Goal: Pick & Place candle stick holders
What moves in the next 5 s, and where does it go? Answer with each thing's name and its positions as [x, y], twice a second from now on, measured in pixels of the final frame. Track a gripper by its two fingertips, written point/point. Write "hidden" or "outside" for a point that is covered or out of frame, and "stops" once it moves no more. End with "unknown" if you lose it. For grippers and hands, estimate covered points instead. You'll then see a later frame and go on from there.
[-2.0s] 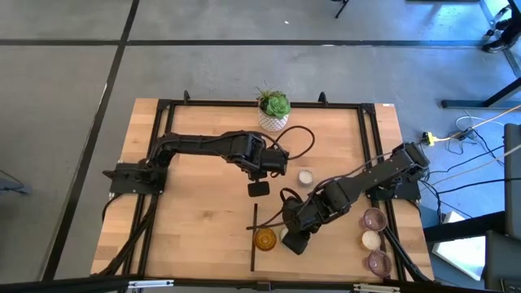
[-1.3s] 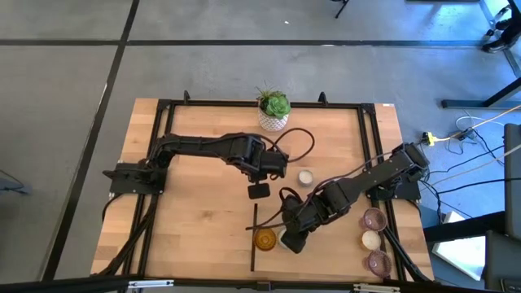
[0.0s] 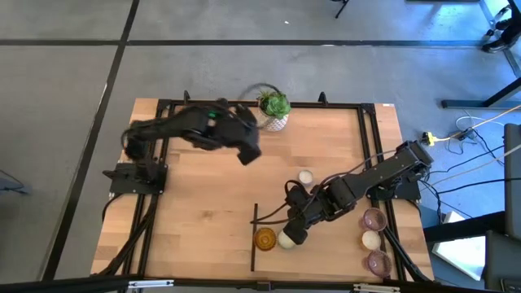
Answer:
white tealight candle: [287, 239] [286, 241] [285, 244] [283, 247] [278, 251] [274, 255] stops
robot's left gripper: [249, 129]/[249, 129] [235, 127]/[235, 127] [235, 138]/[235, 138] [235, 137]/[235, 137] [235, 135]/[235, 135] [234, 141]/[234, 141] [233, 167]/[233, 167] [280, 236]/[280, 236] [285, 253]/[285, 253] [278, 227]/[278, 227] [272, 230]/[272, 230]
robot's right gripper: [296, 219]/[296, 219] [292, 226]/[292, 226] [293, 233]/[293, 233] [292, 239]/[292, 239] [289, 244]/[289, 244] [286, 251]/[286, 251] [288, 256]/[288, 256] [305, 258]/[305, 258] [307, 257]/[307, 257] [291, 255]/[291, 255] [286, 258]/[286, 258]

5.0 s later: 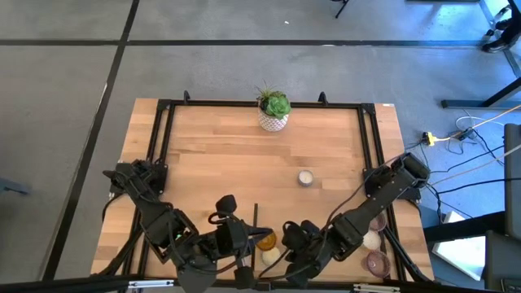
robot's left gripper: [272, 230]/[272, 230] [271, 230]/[271, 230] [270, 229]/[271, 230] [270, 224]/[270, 224] [276, 202]/[276, 202] [281, 176]/[281, 176] [284, 160]/[284, 160] [280, 144]/[280, 144] [288, 147]/[288, 147] [295, 152]/[295, 152] [301, 144]/[301, 144]
robot's right gripper: [286, 258]/[286, 258] [281, 252]/[281, 252] [279, 258]/[279, 258] [289, 258]/[289, 258] [310, 262]/[310, 262] [325, 265]/[325, 265] [325, 244]/[325, 244] [313, 197]/[313, 197] [309, 183]/[309, 183] [313, 181]/[313, 181] [324, 172]/[324, 172]

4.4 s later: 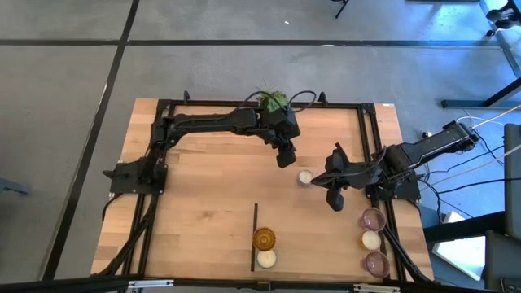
robot's left gripper: [295, 150]/[295, 150] [301, 148]/[301, 148] [273, 144]/[273, 144] [233, 141]/[233, 141] [226, 141]/[226, 141] stops
robot's right gripper: [311, 182]/[311, 182] [325, 172]/[325, 172] [311, 167]/[311, 167] [308, 154]/[308, 154] [309, 161]/[310, 161] [310, 170]/[317, 166] [310, 171]/[315, 167] [311, 174]/[315, 170] [313, 178]/[317, 174] stops

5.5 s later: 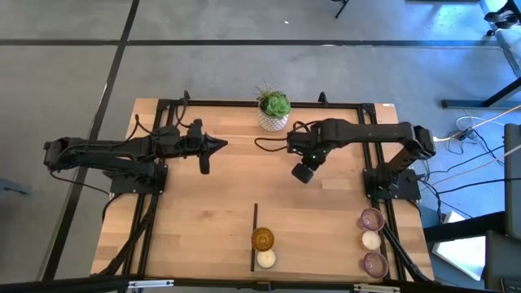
white tealight candle: hidden [308, 189] hidden hidden hidden hidden [290, 226] [290, 227] [289, 227] [280, 224] [275, 224]
robot's left gripper: [228, 143]/[228, 143] [226, 147]/[226, 147] [225, 158]/[225, 159] [230, 169]/[230, 170] [230, 169]/[230, 169] [230, 169]/[230, 169] [231, 170]/[231, 170] [234, 175]/[234, 175] [233, 161]/[233, 161] [232, 163]/[232, 163] [232, 166]/[232, 166]
robot's right gripper: [309, 165]/[309, 165] [316, 188]/[316, 188] [317, 214]/[317, 214] [299, 212]/[299, 212] [294, 215]/[294, 215] [292, 218]/[293, 215] [293, 216]/[294, 209] [310, 221]/[310, 221] [306, 230]/[306, 230] [296, 226]/[296, 226] [285, 219]/[285, 219]

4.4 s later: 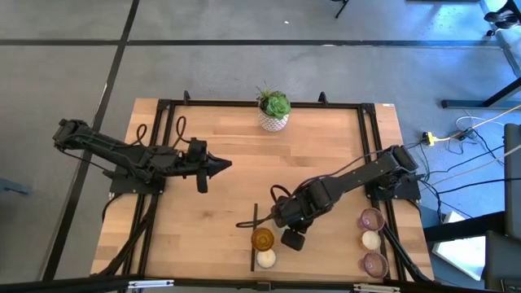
white tealight candle: [282, 225] [275, 224] [274, 224] [273, 224] [270, 223] [268, 222] stops
robot's left gripper: [232, 163]/[232, 163] [232, 165]/[232, 165] [232, 168]/[232, 168] [233, 165]/[233, 165] [233, 165]/[233, 165] [233, 167]/[233, 167] [233, 167]/[233, 167] [233, 164]/[233, 164] [234, 153]/[234, 153] [234, 146]/[234, 146] [234, 128]/[234, 129]
robot's right gripper: [295, 228]/[295, 228] [287, 219]/[287, 219] [287, 222]/[287, 222] [288, 226]/[288, 226] [283, 230]/[283, 230] [279, 228]/[279, 228] [278, 225]/[278, 225] [279, 203]/[279, 203] [284, 187]/[284, 187] [292, 184]/[292, 184] [308, 168]/[308, 168]

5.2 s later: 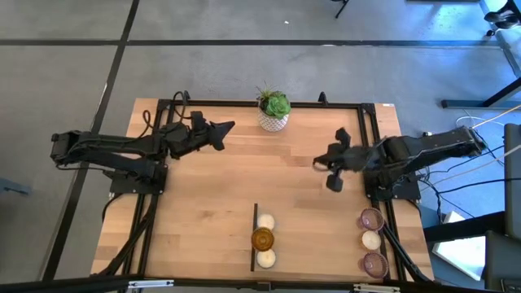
robot's left gripper: [235, 123]/[235, 123] [240, 127]/[240, 127] [241, 126]/[241, 126] [245, 132]/[245, 132] [248, 149]/[248, 149] [248, 159]/[248, 159] stops
robot's right gripper: [314, 161]/[314, 161] [318, 157]/[318, 157] [318, 157]/[318, 157] [318, 169]/[318, 169] [326, 219]/[326, 219] [340, 256]/[340, 256] [347, 264]/[347, 264] [355, 262]/[355, 262] [346, 251]/[346, 251] [344, 229]/[344, 229] [340, 224]/[340, 224]

